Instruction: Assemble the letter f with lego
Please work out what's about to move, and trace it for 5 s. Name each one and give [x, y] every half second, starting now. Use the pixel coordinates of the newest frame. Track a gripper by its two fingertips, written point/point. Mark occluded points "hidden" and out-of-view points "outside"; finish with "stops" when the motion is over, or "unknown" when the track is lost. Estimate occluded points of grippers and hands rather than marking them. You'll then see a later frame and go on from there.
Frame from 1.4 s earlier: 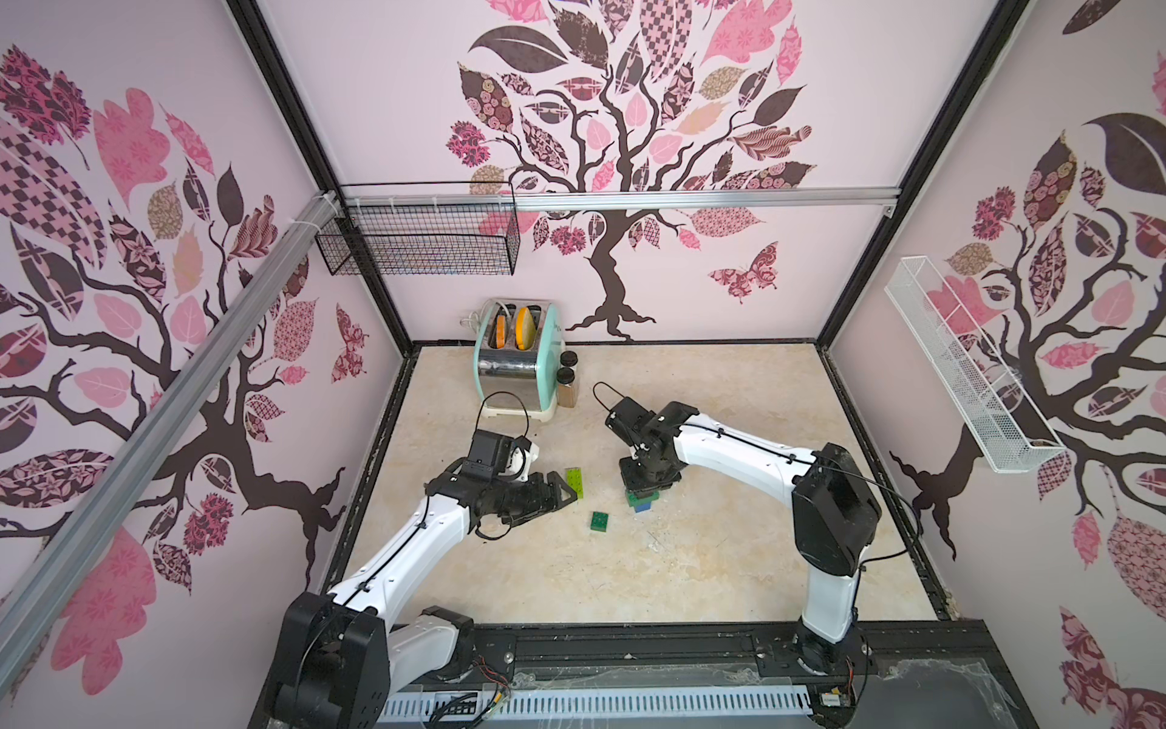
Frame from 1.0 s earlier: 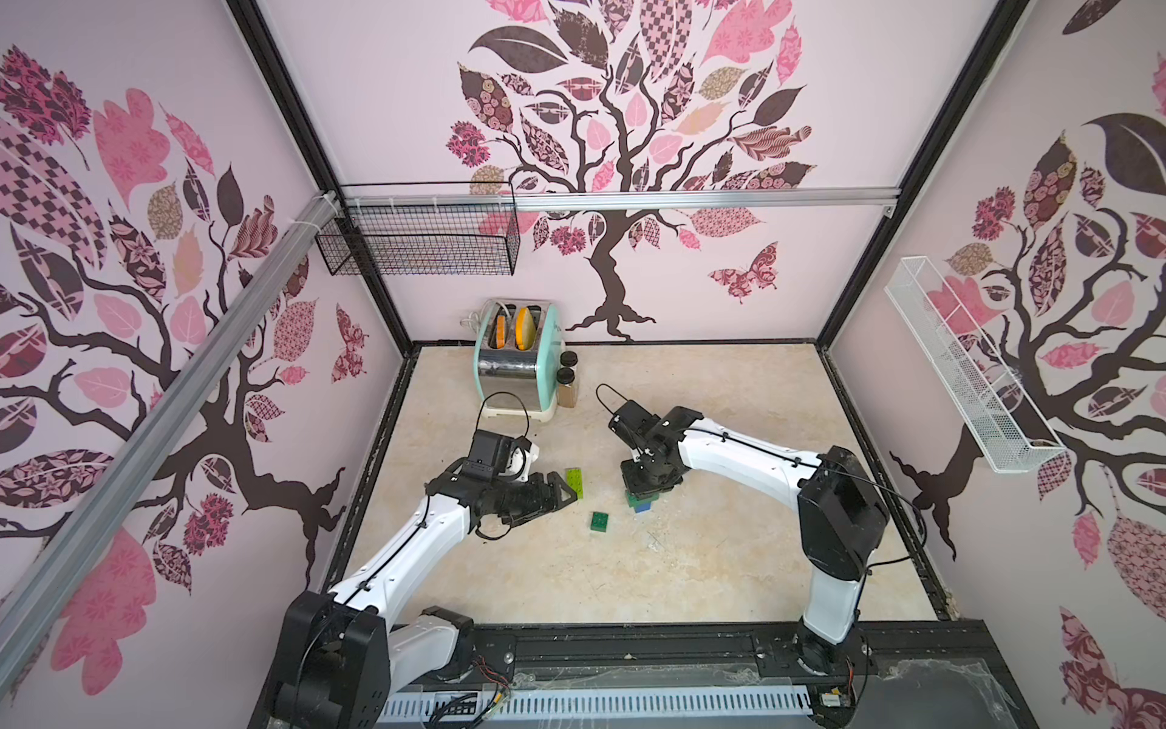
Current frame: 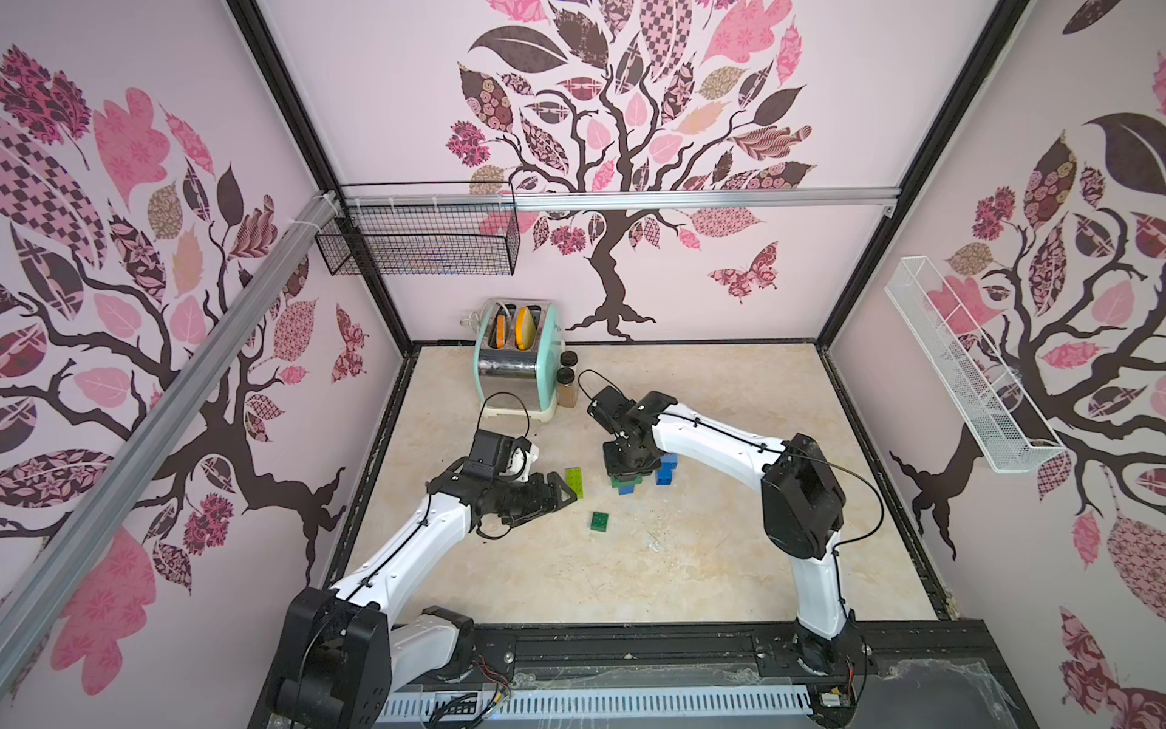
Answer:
dark green square lego brick: [598, 521] [598, 521] [598, 521] [598, 521] [598, 521] [598, 521] [598, 521] [594, 514] [623, 461] stops
robot's right gripper: [619, 472]/[632, 471] [619, 472]/[636, 470] [616, 456]/[645, 453] [594, 516]/[622, 512] [589, 528]/[614, 526] [582, 523]/[606, 521] [587, 524]/[605, 522] [585, 517]/[599, 515] [601, 463]/[616, 462] [616, 464]/[630, 462] [621, 468]/[636, 465]

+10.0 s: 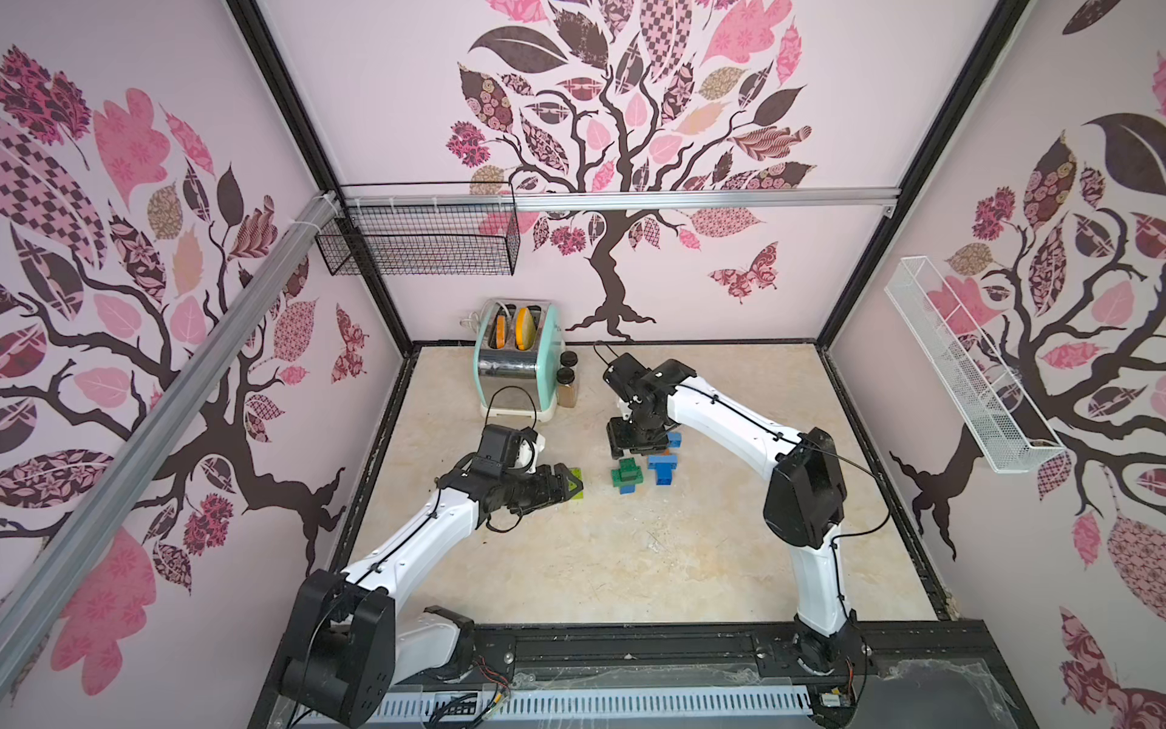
lime green long lego brick: [574, 483] [574, 483] [574, 483] [577, 497] [588, 512] [601, 518] [603, 519] [603, 519] [603, 519] [603, 521] hidden
robot's left gripper: [552, 497]/[582, 487] [558, 463]/[586, 449] [573, 462]/[601, 450] [570, 480]/[598, 467] [575, 506]/[604, 494] [576, 509]/[607, 499] [511, 508]/[547, 486] [509, 523]/[546, 502] stops
robot's right gripper: [612, 455]/[639, 453] [624, 435]/[658, 434] [638, 439]/[679, 438] [640, 447]/[679, 446] [641, 450]/[681, 451] [647, 458]/[689, 461] [593, 515]/[639, 510] [586, 520]/[627, 520] [586, 521]/[621, 520] stops

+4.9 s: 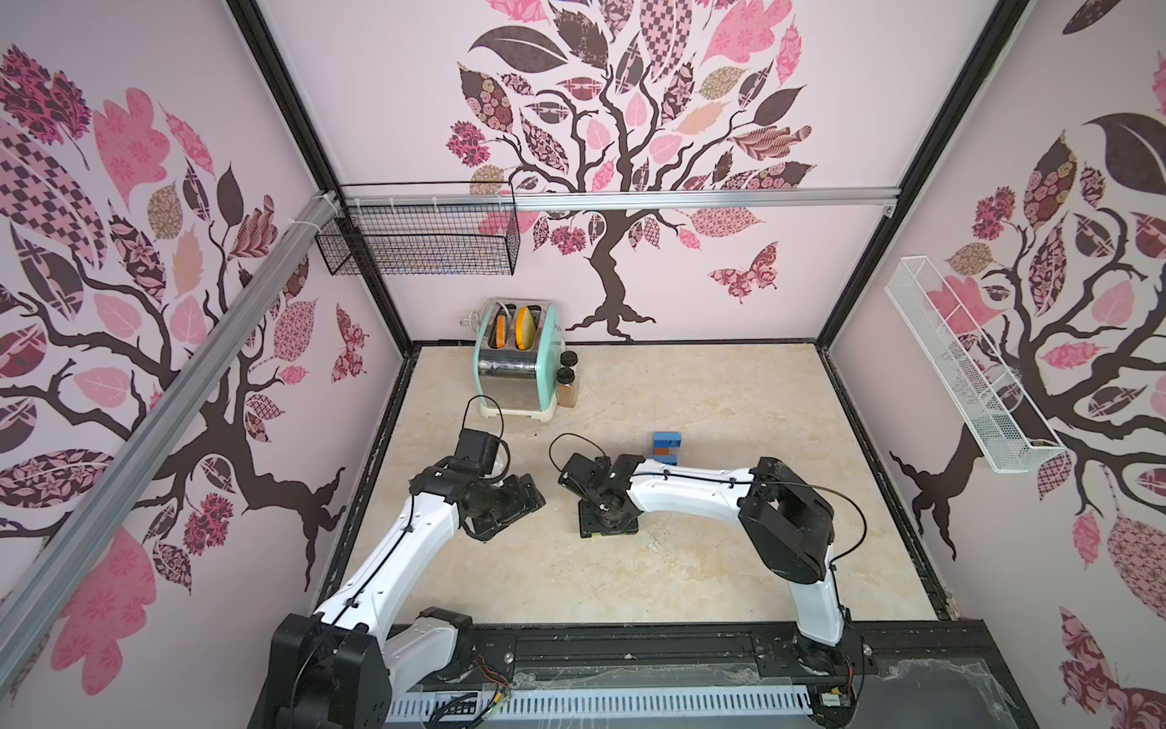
robot's left gripper: [508, 523]/[544, 502] [508, 520]/[544, 500] [559, 507]/[587, 489] [594, 485]/[613, 470] stops
robot's right gripper: [587, 529]/[617, 527] [582, 511]/[613, 508] [616, 446]/[647, 446] [617, 457]/[647, 454] [616, 461]/[645, 457] stops

